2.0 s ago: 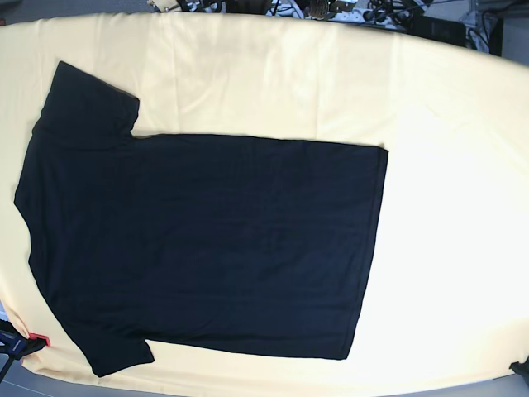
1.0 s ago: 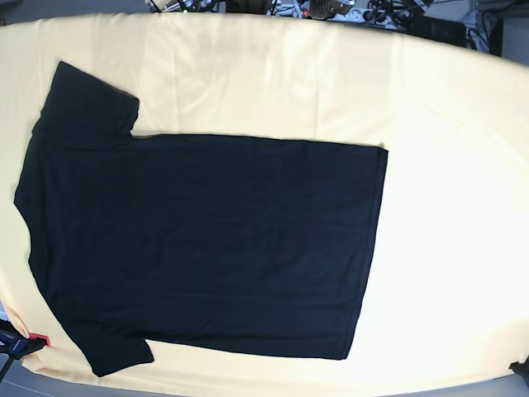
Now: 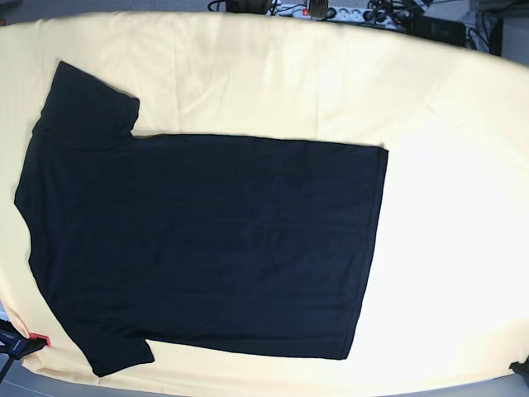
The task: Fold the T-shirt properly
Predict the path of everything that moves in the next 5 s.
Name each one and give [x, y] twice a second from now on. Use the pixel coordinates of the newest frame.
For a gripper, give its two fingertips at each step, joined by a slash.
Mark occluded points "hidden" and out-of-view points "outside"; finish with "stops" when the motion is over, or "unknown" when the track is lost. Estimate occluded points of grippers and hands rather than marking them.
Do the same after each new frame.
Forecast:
black T-shirt with colorful print: [190, 233] [190, 233] [190, 233] [190, 233] [190, 233] [189, 234] [188, 236] [188, 236] [193, 215] [202, 158] [203, 169]
robot's left gripper: outside outside [402, 106]/[401, 105] [394, 141]/[387, 110] [366, 167]/[362, 137] [342, 181]/[342, 176] [346, 186]/[346, 184] [346, 186]/[346, 184] [364, 154]/[364, 152] [383, 49]/[384, 47] [364, 105]/[364, 104]
robot's right gripper: outside [90, 7]/[88, 7] [92, 79]/[91, 80] [108, 99]/[106, 100] [111, 96]/[110, 97] [119, 81]/[101, 94] [110, 81]/[89, 95] [73, 104]/[70, 106] [74, 78]/[72, 80] [75, 4]/[72, 7] [50, 85]/[47, 87]

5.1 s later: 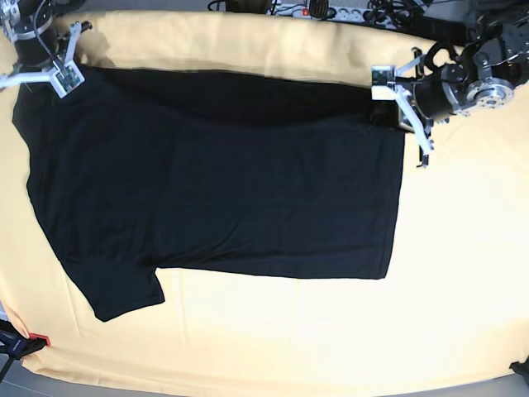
black T-shirt with colorful print: [203, 175] [203, 183] [203, 183] [203, 183] [203, 184] [203, 184] [201, 185] [201, 174] [203, 129] [204, 118] [204, 118]
robot's left gripper: [363, 126]/[363, 124] [348, 165]/[347, 163] [362, 188]/[354, 158] [368, 145]/[366, 112] [376, 130]/[377, 99] [370, 157]/[366, 127] [372, 164]/[372, 161] [382, 133]/[382, 131] [386, 67]/[387, 64] [401, 65]/[410, 35] [423, 77]/[430, 46]
robot's right gripper: [65, 101]/[62, 103] [68, 145]/[65, 147] [77, 147]/[45, 166] [93, 116]/[63, 141] [88, 82]/[66, 101] [87, 86]/[65, 105] [75, 95]/[73, 97] [68, 80]/[66, 82] [71, 34]/[69, 36] [77, 26]/[52, 52] [59, 16]/[32, 42]

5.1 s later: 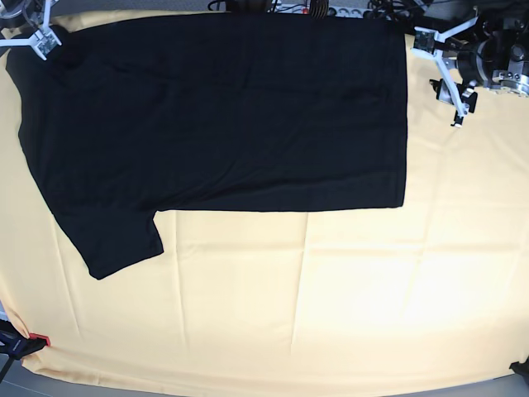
black T-shirt with colorful print: [204, 118] [204, 118] [204, 118] [204, 118] [209, 126] [214, 134] [215, 136] [214, 135] [217, 146] [223, 172] [223, 170]
robot's left gripper: [423, 80]/[429, 49] [427, 179]/[414, 149] [454, 223]/[427, 217] [406, 198]/[387, 196] [385, 213]/[384, 213] [395, 247]/[394, 247] [392, 231]/[391, 231] [390, 229]/[389, 229] [390, 249]/[389, 249] [403, 289]/[402, 288] [385, 248]/[384, 247]
robot's right gripper: [41, 17]/[14, 42] [30, 106]/outside [16, 135]/outside [16, 135]/outside [20, 145]/outside [36, 178]/[3, 188] [55, 233]/[33, 227] [68, 225]/[65, 223] [61, 244]/[59, 244] [66, 276]/[64, 275] [64, 237]/[62, 237]

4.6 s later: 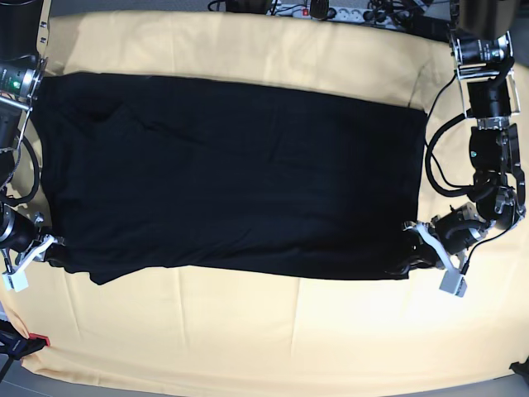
black T-shirt with colorful print: [225, 178] [222, 168] [220, 151] [217, 144] [217, 144] [217, 144] [217, 144] [218, 143] [220, 142] stops
robot's left gripper: [389, 276]/[388, 276] [384, 238]/[384, 238] [410, 209]/[409, 209] [412, 187]/[408, 185] [409, 149]/[397, 141] [410, 150]/[399, 142] [410, 150]/[399, 142] [410, 150]/[399, 142] [410, 150]/[399, 142] [414, 150]/[403, 142] [440, 169]/[428, 160]
robot's right gripper: [69, 271]/[68, 271] [60, 233]/[59, 233] [54, 222]/[53, 222] [62, 208]/[52, 210] [75, 238]/[51, 241] [91, 239]/[64, 239] [112, 234]/[98, 234] [115, 237]/[114, 237] [114, 186]/[113, 187] [103, 139]/[102, 140] [93, 137]/[75, 155]

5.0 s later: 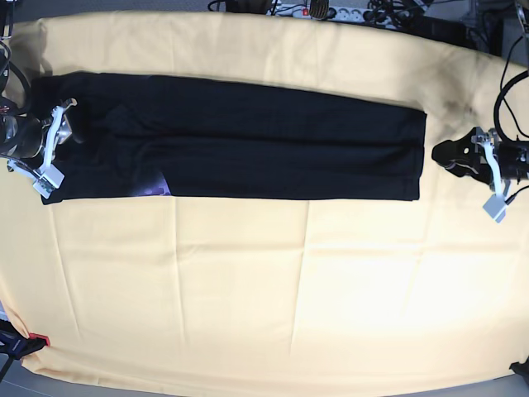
black T-shirt with colorful print: [223, 141] [223, 141] [223, 141] [231, 143] [238, 146] [243, 147] [244, 145] [244, 144] [239, 143] [234, 142] [233, 142]
robot's left gripper: [440, 169]/[428, 160] [445, 175]/[432, 165] [444, 174]/[429, 170] [393, 157]/[380, 156] [398, 174]/[395, 174] [447, 177]/[444, 177] [432, 174]/[430, 173] [357, 177]/[355, 176] [318, 171]/[311, 165] [305, 169]/[296, 161] [292, 180]/[286, 172]
robot's right gripper: [93, 137]/[75, 155] [89, 169]/[88, 170] [102, 147]/[101, 147] [102, 146]/[101, 147] [110, 158]/[102, 161] [120, 171]/[107, 177] [132, 167]/[120, 174] [141, 165]/[129, 171] stops

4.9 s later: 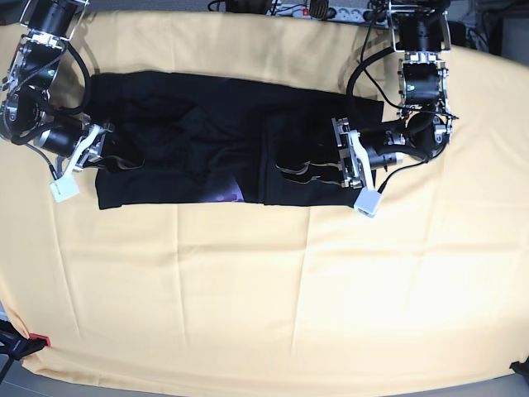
black T-shirt with colorful print: [233, 142] [233, 142] [233, 142] [233, 142] [228, 141] [171, 150] [196, 150] [230, 151] [252, 152] stops
robot's left gripper: [282, 178]/[275, 168] [340, 172]/[340, 172] [340, 163]/[339, 162] [346, 162]/[345, 162] [361, 174]/[361, 174] [402, 186]/[402, 186] [400, 186]/[399, 186] [400, 186]/[399, 186] [400, 186]/[399, 186] [361, 155]/[360, 154] [271, 71]/[270, 70]
robot's right gripper: [141, 166]/[129, 172] [133, 184]/[120, 192] [103, 141]/[84, 140] [151, 137]/[136, 139] [149, 148]/[146, 148] [64, 174]/[60, 175] [153, 177]/[150, 180] [266, 161]/[261, 166] [339, 148]/[319, 191] [234, 235]/[233, 236] [181, 241]/[180, 241]

